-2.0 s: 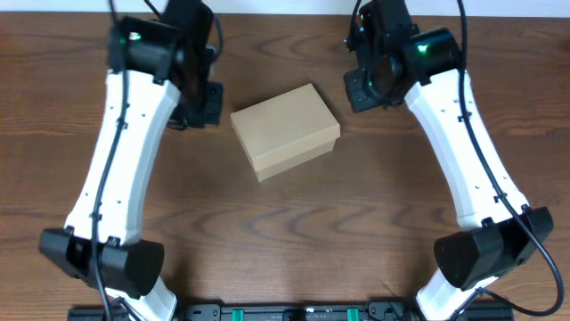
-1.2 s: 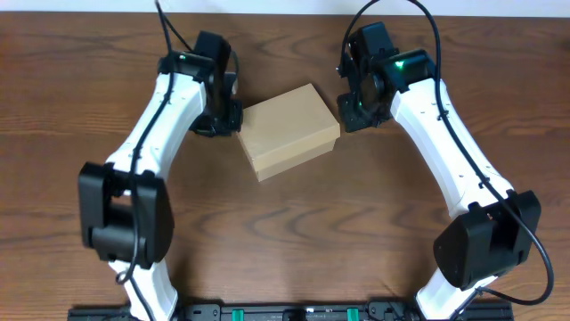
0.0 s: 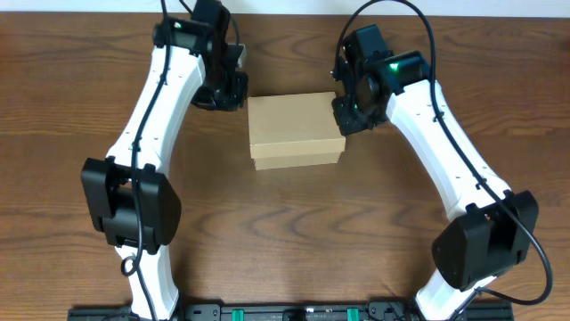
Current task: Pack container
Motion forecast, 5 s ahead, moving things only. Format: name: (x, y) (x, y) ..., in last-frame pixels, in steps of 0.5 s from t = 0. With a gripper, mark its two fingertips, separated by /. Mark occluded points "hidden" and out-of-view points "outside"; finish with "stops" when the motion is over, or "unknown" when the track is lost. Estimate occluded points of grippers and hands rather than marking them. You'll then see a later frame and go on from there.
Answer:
robot's left gripper: (233, 106)/(234, 106) (256, 122)/(257, 122) (253, 144)/(254, 144) (247, 114)/(249, 115) (131, 60)/(153, 60) (87, 69)/(149, 66) (83, 69)/(145, 66) (89, 69)/(149, 66) (108, 72)/(162, 71) stops
robot's right gripper: (349, 122)/(349, 122) (337, 131)/(337, 131) (338, 144)/(338, 144) (332, 120)/(332, 120) (420, 48)/(424, 48) (411, 45)/(474, 43) (410, 57)/(473, 54) (404, 62)/(465, 58) (399, 60)/(459, 56) stops

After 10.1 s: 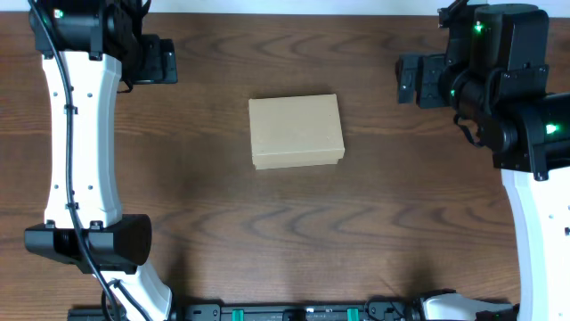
robot's right gripper: (399, 64)/(459, 60) (399, 64)/(459, 60) (399, 64)/(459, 60) (442, 67)/(512, 68) (470, 146)/(535, 150) (481, 179)/(538, 179) (472, 184)/(524, 182) (440, 167)/(486, 173) (428, 165)/(471, 174) (419, 169)/(461, 178) (415, 173)/(456, 183)

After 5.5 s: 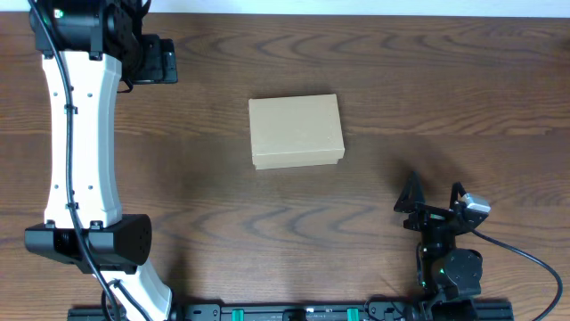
robot's left gripper: (108, 72)/(162, 71) (108, 72)/(162, 71) (82, 79)/(146, 76) (42, 82)/(115, 71) (80, 162)/(139, 151) (91, 175)/(147, 165) (107, 175)/(159, 166) (110, 177)/(161, 168) (121, 187)/(169, 179) (125, 193)/(173, 186) (125, 193)/(173, 186)

